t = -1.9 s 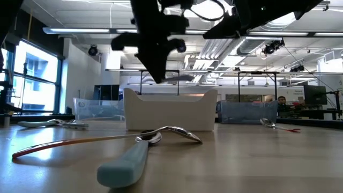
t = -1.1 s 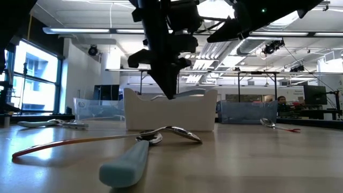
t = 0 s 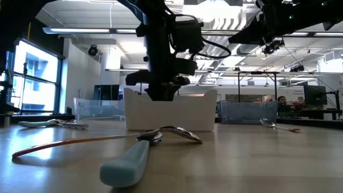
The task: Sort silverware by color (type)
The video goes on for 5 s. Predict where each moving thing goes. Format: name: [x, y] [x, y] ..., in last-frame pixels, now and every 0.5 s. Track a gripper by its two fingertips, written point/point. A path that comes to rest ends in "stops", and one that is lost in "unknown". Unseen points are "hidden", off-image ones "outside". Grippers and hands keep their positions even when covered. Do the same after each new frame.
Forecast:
grey-handled utensil: [72, 125] [72, 125] [72, 125] [72, 125] [72, 125] [72, 125] [72, 125] [72, 125] [75, 120] [91, 96] [123, 72]
robot's left gripper: [167, 116]/[166, 116] [166, 116]/[164, 117] [166, 102]/[160, 104] [160, 61]/[159, 61] [99, 66]/[99, 66] [79, 88]/[80, 87] [84, 94]/[77, 94] [82, 114]/[71, 116] [69, 129]/[64, 130] [82, 107]/[82, 107] [131, 68]/[131, 68]

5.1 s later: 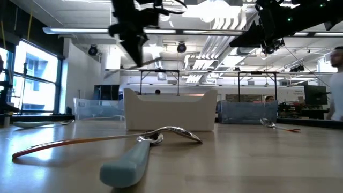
grey-handled utensil: [135, 67] [185, 74] [223, 92] [229, 98] [235, 104] [237, 118] [237, 125] stops
robot's left gripper: [142, 67]/[142, 67] [190, 73]/[190, 73] [222, 94]/[222, 94] [232, 107]/[232, 108] [234, 108]/[234, 108] [234, 107]/[233, 109] [243, 72]/[243, 72] [264, 69]/[264, 69] [253, 57]/[253, 57] [197, 32]/[197, 32] [147, 33]/[147, 33]
robot's right gripper: [230, 45]/[230, 45] [233, 47]/[233, 47] [245, 39]/[245, 39] [247, 39]/[247, 39] [247, 39]/[247, 39] [247, 39]/[247, 39] [251, 33]/[251, 33] [254, 37]/[254, 37] [252, 35]/[252, 35] [242, 63]/[242, 63] [233, 95]/[236, 97]

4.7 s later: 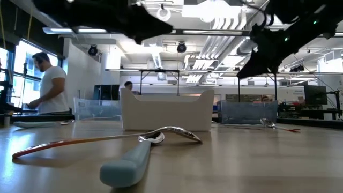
grey-handled utensil: [237, 125] [237, 125] [237, 125] [234, 124] [234, 118] [239, 94] [240, 97] [241, 108] [242, 113] [242, 116] [242, 118]
robot's left gripper: [172, 29]/[172, 29] [136, 36]/[136, 36] [130, 40]/[130, 40] [130, 39]/[130, 39] [130, 39]/[130, 39] [130, 39]/[130, 39] [130, 40]/[130, 40] [130, 40]/[130, 40] [129, 39]/[129, 39] [125, 78]/[125, 78] [105, 97]/[105, 97]
robot's right gripper: [238, 77]/[239, 78] [230, 102]/[233, 104] [216, 115]/[219, 116] [214, 126]/[218, 126] [218, 125]/[218, 125] [238, 90]/[238, 89] [235, 100]/[236, 100] [235, 112]/[235, 112] [237, 104]/[238, 102] [230, 88]/[230, 88] [213, 59]/[213, 59]

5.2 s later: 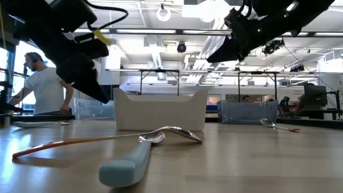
red-handled spoon: [108, 139] [108, 139] [108, 139] [108, 139] [108, 139] [108, 139] [108, 139] [108, 139] [112, 137] [114, 102] [115, 58]
robot's left gripper: [109, 102]/[109, 102] [121, 97]/[121, 97] [119, 97]/[119, 97] [104, 86]/[104, 86] [107, 74]/[107, 74] [105, 83]/[105, 82] [109, 99]/[109, 94] [123, 129]/[126, 131] [109, 148]/[109, 150] [108, 97]/[108, 97] [114, 49]/[114, 49]
robot's right gripper: [208, 61]/[208, 61] [208, 61]/[208, 61] [209, 61]/[209, 61] [211, 63]/[211, 63] [212, 66]/[212, 66] [209, 52]/[209, 52] [209, 57]/[209, 57] [216, 71]/[216, 71] [214, 67]/[214, 67] [214, 66]/[214, 66] [212, 59]/[212, 59]

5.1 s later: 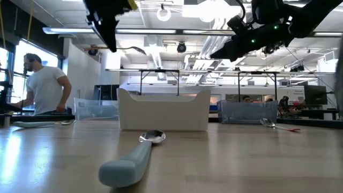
red-handled spoon: [116, 49] [112, 69] [108, 90] [105, 101] [106, 102] [108, 102] [107, 102] [105, 104] [103, 113] [102, 118] [102, 118]
robot's left gripper: [114, 52]/[114, 52] [102, 71]/[102, 71] [108, 91]/[108, 91] [104, 102]/[104, 102] [105, 103]/[105, 103] [107, 103]/[107, 103] [107, 102]/[107, 102] [103, 107]/[103, 107] [104, 106]/[104, 107] [122, 80]/[122, 80] [131, 59]/[131, 59]
robot's right gripper: [211, 56]/[211, 56] [208, 43]/[208, 43] [208, 50]/[208, 50] [208, 51]/[208, 51] [210, 56]/[210, 56] [211, 54]/[211, 54] [211, 53]/[211, 53] [212, 56]/[212, 56] [212, 56]/[212, 56] [211, 54]/[211, 54] [252, 50]/[252, 50]

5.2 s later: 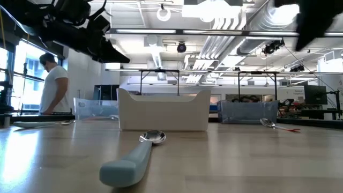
blue-handled utensil: hidden hidden hidden hidden [300, 63] [264, 72] [203, 88] [166, 98] hidden hidden hidden
robot's left gripper: [130, 61]/[130, 61] [132, 55]/[132, 55] [132, 51]/[132, 51] [131, 47]/[131, 47] [130, 50]/[130, 50] [125, 67]/[125, 67] [123, 74]/[123, 74] [123, 75]/[123, 75] [122, 77]/[122, 77] [122, 77]/[122, 77] [118, 86]/[118, 86]
robot's right gripper: [299, 50]/[299, 50] outside outside outside outside [199, 50]/[199, 51] [165, 80]/[165, 80] [172, 109]/[172, 109] [170, 109]/[173, 109] [174, 73]/[175, 73] [205, 49]/[205, 49]

